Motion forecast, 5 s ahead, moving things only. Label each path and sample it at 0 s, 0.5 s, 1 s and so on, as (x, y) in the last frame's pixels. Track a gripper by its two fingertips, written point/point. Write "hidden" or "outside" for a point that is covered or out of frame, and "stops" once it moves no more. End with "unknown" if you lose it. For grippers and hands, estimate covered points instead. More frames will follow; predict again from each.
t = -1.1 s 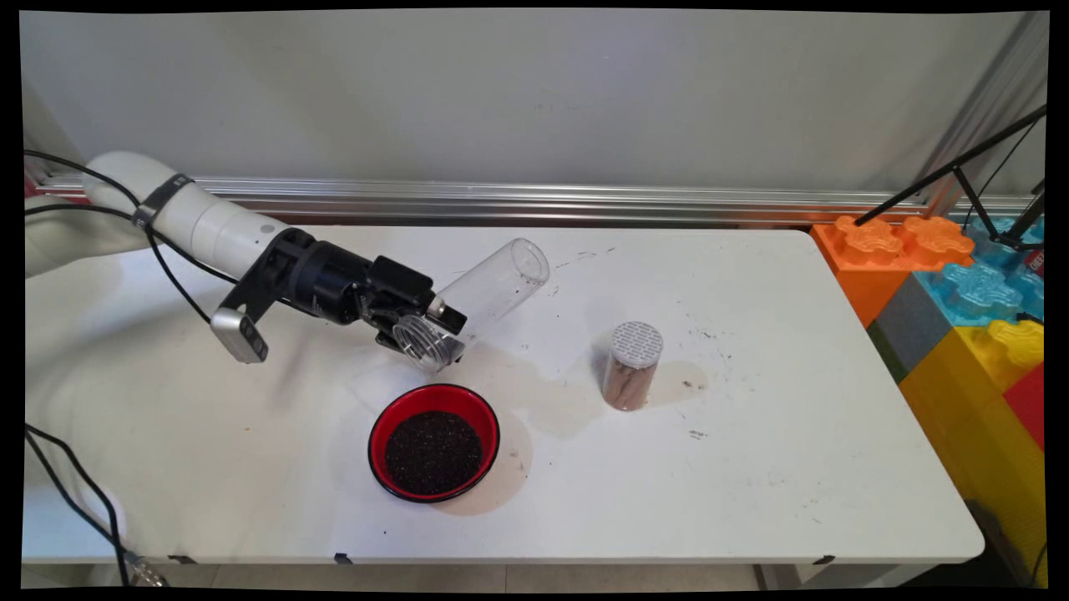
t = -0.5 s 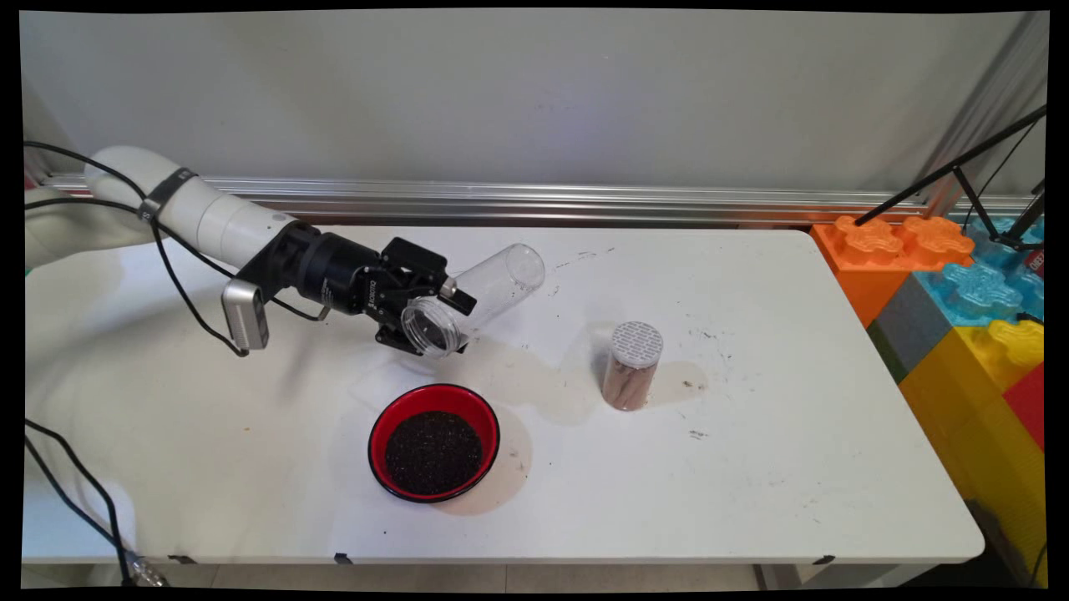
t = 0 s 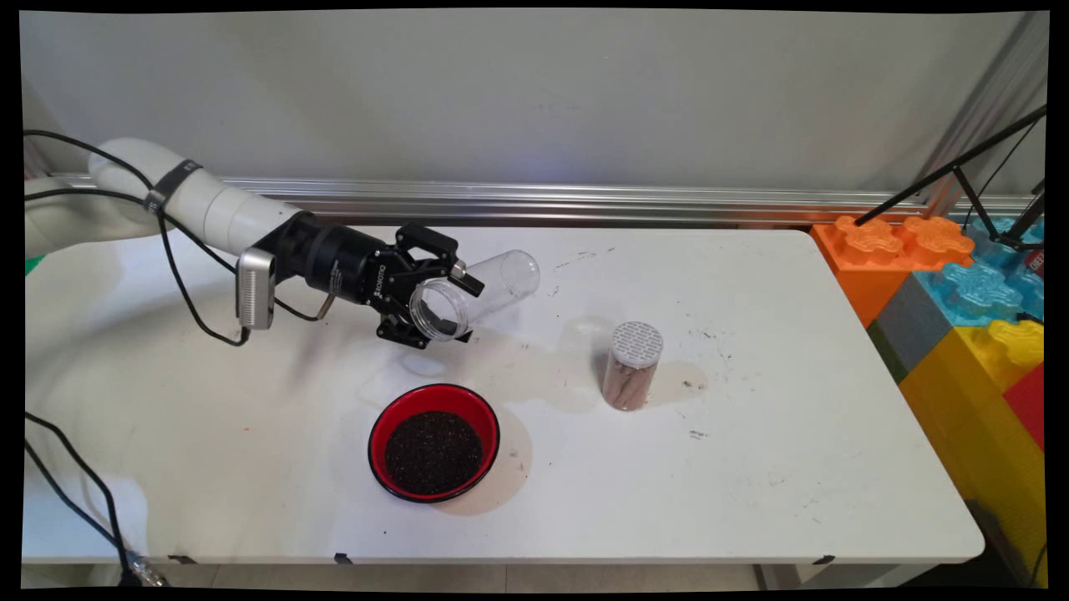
clear plastic bottle: (478, 292) (478, 285) (479, 272) (479, 262) (475, 257) (467, 261) (456, 274) (455, 282) stops
black two-finger gripper: (481, 290)/(469, 336) (486, 271)/(473, 321) (491, 247)/(478, 300) (491, 229)/(480, 281) (487, 219)/(480, 265) (480, 219)/(475, 260) (469, 226)/(466, 266) (470, 232)/(466, 271) (474, 235)/(472, 272) stops

